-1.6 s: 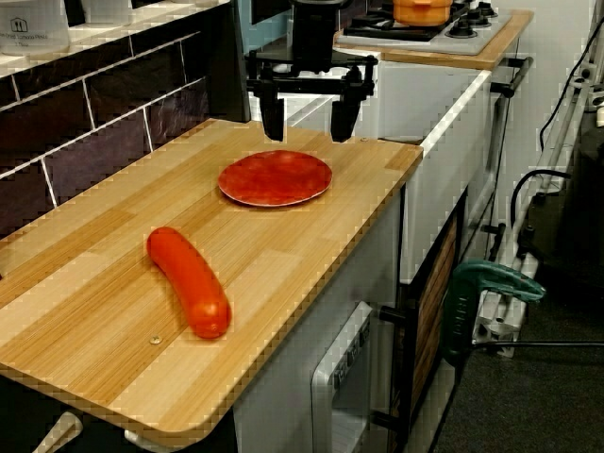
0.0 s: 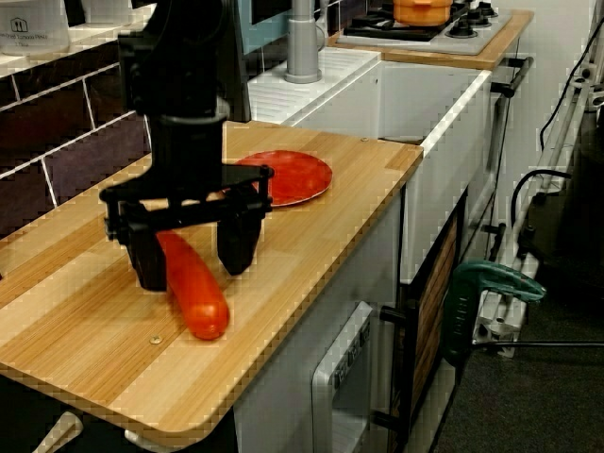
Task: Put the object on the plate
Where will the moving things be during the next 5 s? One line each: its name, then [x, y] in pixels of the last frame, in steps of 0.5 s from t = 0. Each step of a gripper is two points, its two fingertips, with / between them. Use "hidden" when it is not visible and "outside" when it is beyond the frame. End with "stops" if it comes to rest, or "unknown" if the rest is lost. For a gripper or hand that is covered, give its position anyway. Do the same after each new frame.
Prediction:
red toy sausage: [190, 282] [189, 282] [188, 282] [206, 224] [233, 146] [253, 125] [269, 143] [284, 162] [291, 173] stops
black robot gripper: [159, 289]/[233, 274] [161, 297]/[226, 282] [164, 306]/[220, 290] [183, 243]/[235, 228] [213, 162]/[259, 157] [230, 138]/[277, 136] [240, 150]/[290, 148] [250, 162]/[303, 161] [255, 165]/[312, 162] [253, 153]/[312, 148] [251, 147]/[310, 141]

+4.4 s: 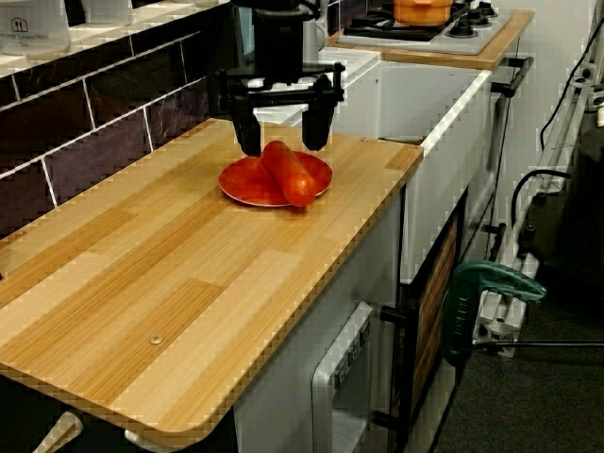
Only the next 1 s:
black robot gripper: [254, 155]/[312, 149] [251, 148]/[311, 142] [248, 141]/[309, 135]

